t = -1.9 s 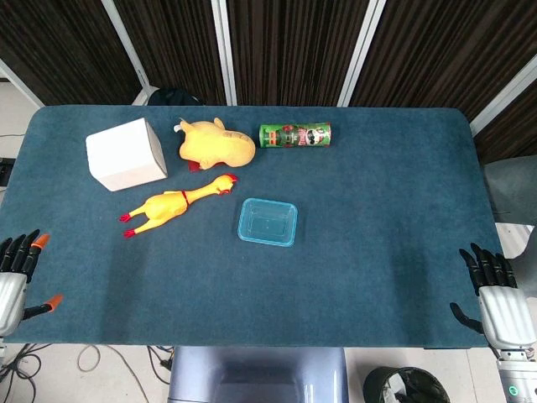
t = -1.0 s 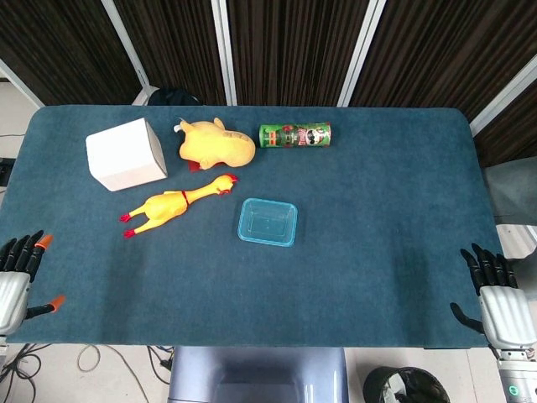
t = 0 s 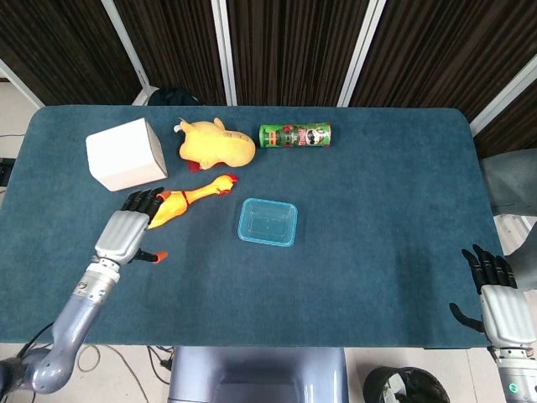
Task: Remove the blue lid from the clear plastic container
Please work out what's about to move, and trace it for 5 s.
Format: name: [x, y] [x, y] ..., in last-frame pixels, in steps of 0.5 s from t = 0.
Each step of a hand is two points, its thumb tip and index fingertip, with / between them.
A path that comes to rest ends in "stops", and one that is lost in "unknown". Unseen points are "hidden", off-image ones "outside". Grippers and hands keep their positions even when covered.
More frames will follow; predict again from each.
blue plastic lid: [268, 222] [268, 222] [268, 222] [268, 222] [268, 222] [270, 223] [270, 229] [268, 237] [274, 246] [279, 255] [282, 258]
clear plastic container: [268, 223] [268, 223] [268, 223] [268, 223] [268, 223] [270, 225] [270, 230] [268, 239] [274, 248] [279, 256] [282, 259]
left robot hand: [166, 254]/[169, 193] [216, 241]/[225, 184] [244, 242]/[254, 187] [257, 246]/[269, 192] [263, 247]/[274, 194] [267, 248]/[276, 197] [262, 253]/[279, 204] [257, 260]/[277, 212] [262, 269]/[284, 220] [266, 277]/[289, 230] [270, 280]/[293, 233]
right robot hand: [451, 305]/[463, 250] [450, 306]/[462, 250] [450, 305]/[463, 250] [450, 305]/[463, 250] [450, 305]/[464, 250] [451, 305]/[465, 250] [450, 305]/[463, 250] [431, 303]/[436, 248] [391, 305]/[389, 252] [356, 308]/[352, 256] [337, 305]/[334, 254]

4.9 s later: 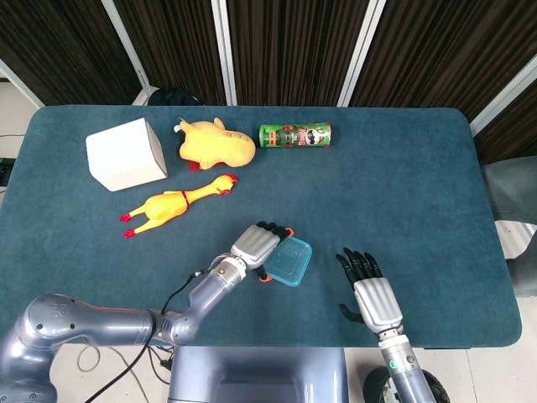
right robot hand: [341, 306]/[337, 255] [324, 301]/[321, 250] [315, 293]/[314, 243] [308, 292]/[309, 243] [305, 289]/[307, 239] [304, 289]/[307, 238] [303, 288]/[306, 238] [302, 287]/[305, 236] [301, 286]/[305, 235] [301, 286]/[305, 232] [301, 283]/[306, 230]

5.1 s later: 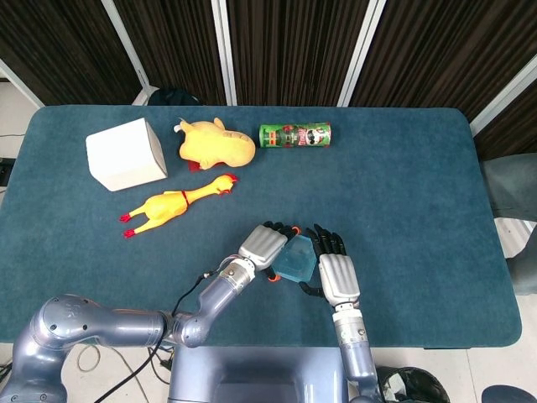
blue plastic lid: [288, 255] [288, 255] [288, 255] [288, 256] [287, 255] [291, 258] [293, 257] [294, 257] [296, 254] [299, 249] [299, 245]
left robot hand: [279, 278]/[299, 230] [278, 278]/[299, 230] [278, 278]/[299, 231] [278, 278]/[300, 232] [277, 278]/[298, 231] [278, 283]/[301, 237] [278, 281]/[301, 234] [276, 281]/[301, 232] [273, 278]/[298, 227] [273, 272]/[298, 220] [271, 264]/[294, 210]
right robot hand: [300, 283]/[306, 229] [300, 283]/[307, 229] [299, 282]/[306, 227] [298, 282]/[304, 227] [296, 280]/[303, 225] [300, 280]/[300, 233] [305, 280]/[303, 252] [311, 280]/[308, 257] [314, 279]/[311, 260] [315, 272]/[314, 259] [313, 269]/[314, 258]

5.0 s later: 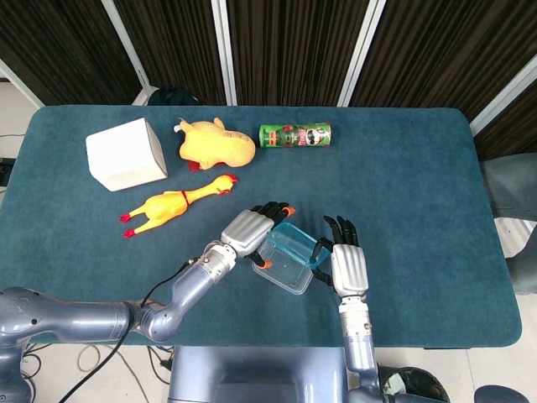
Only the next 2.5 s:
blue plastic lid: [299, 245] [300, 236] [353, 221] [394, 225] [401, 253] [403, 275]
left robot hand: [271, 264]/[294, 210] [268, 262]/[293, 207] [241, 259]/[261, 198] [197, 263]/[208, 197] [145, 280]/[146, 211] [115, 305]/[109, 236]
right robot hand: [313, 269]/[314, 258] [315, 263]/[316, 249] [369, 249]/[370, 237] [411, 249]/[411, 239] [421, 266]/[424, 229] [442, 279]/[444, 233]

